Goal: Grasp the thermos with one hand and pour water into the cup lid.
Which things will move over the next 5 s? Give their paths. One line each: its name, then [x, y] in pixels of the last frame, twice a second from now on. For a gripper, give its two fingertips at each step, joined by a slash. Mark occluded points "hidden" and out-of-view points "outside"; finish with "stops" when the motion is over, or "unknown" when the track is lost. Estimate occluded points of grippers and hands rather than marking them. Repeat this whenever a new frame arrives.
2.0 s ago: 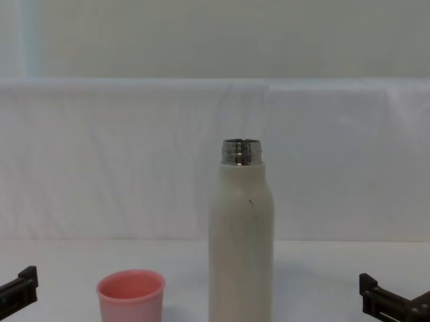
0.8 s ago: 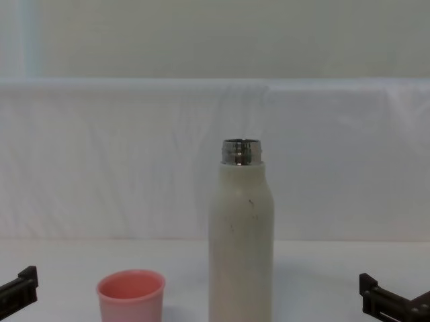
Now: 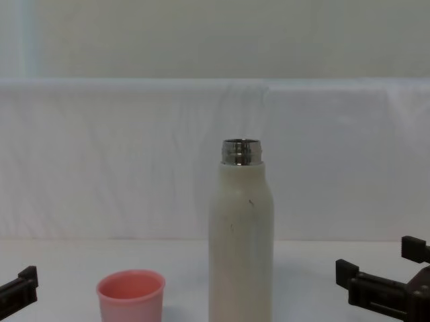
robot's right gripper: [337, 261]/[400, 242] [300, 274]/[358, 258] [258, 277]/[315, 263] [244, 265]/[299, 252] [229, 254]/[283, 242] [220, 247]/[274, 235] [217, 244]/[270, 233] [207, 244]/[261, 232] [209, 242]/[262, 230] stops

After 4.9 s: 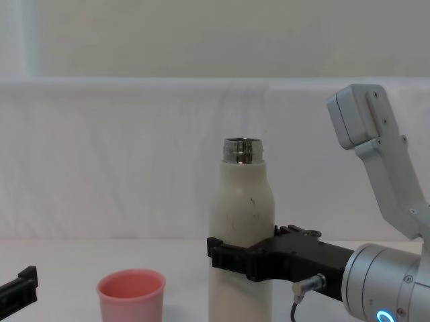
white thermos: [242, 245] [257, 233] [272, 222] [265, 229] [252, 242] [243, 254] [236, 255] [236, 251] stops
robot's right gripper: [210, 240]/[261, 229] [222, 232]/[273, 219] [236, 221]/[287, 192] [233, 243]/[274, 196] [224, 262]/[256, 206] [221, 275]/[246, 215] [222, 280]/[241, 218] [223, 276]/[236, 214] [223, 279]/[234, 218] [221, 278]/[229, 217] [224, 277]/[229, 216]

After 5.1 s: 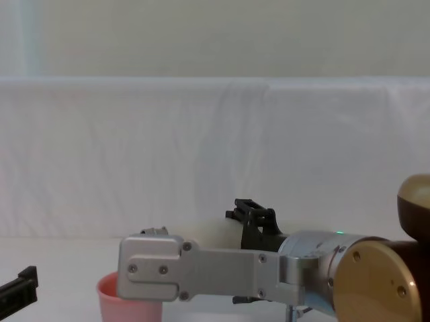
white thermos: [237, 252] [239, 248] [239, 245] [238, 244] [238, 243] [238, 243] [239, 244] [237, 246] [236, 247] [247, 229] [277, 212]
robot's right gripper: [225, 277]/[229, 216] [227, 274]/[229, 212] [227, 270]/[228, 209] [226, 267]/[226, 205] [227, 267]/[226, 206] [227, 268]/[226, 207] [228, 269]/[226, 207] [227, 270]/[225, 209] [226, 272]/[225, 210] [228, 257]/[238, 195] [257, 232]/[284, 171]

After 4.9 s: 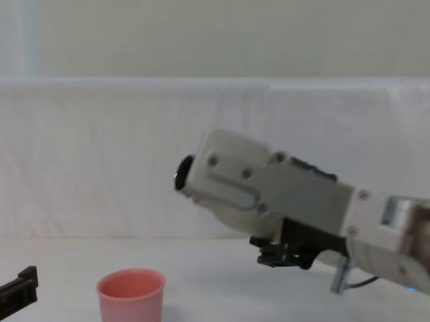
white thermos: [271, 213] [297, 207] [297, 212] [279, 223] [262, 235] [259, 242] [261, 247] [261, 250] stops
robot's right gripper: [251, 237]/[274, 175] [275, 219]/[317, 169] [265, 214]/[316, 182] [232, 228]/[285, 206] [226, 231]/[278, 215] [224, 240]/[277, 225] [227, 246]/[280, 231] [227, 252]/[280, 239] [226, 252]/[281, 238] [227, 252]/[281, 238] [232, 250]/[287, 237]

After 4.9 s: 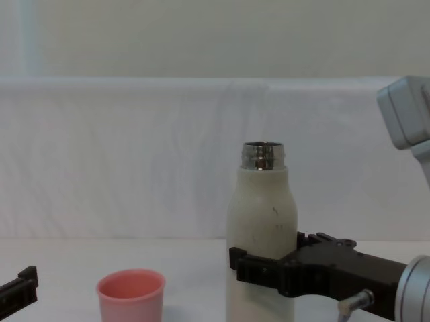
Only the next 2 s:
robot's right gripper: [230, 250]/[284, 237] [242, 257]/[297, 242] [276, 287]/[334, 268] [277, 295]/[335, 275] [277, 295]/[335, 275]

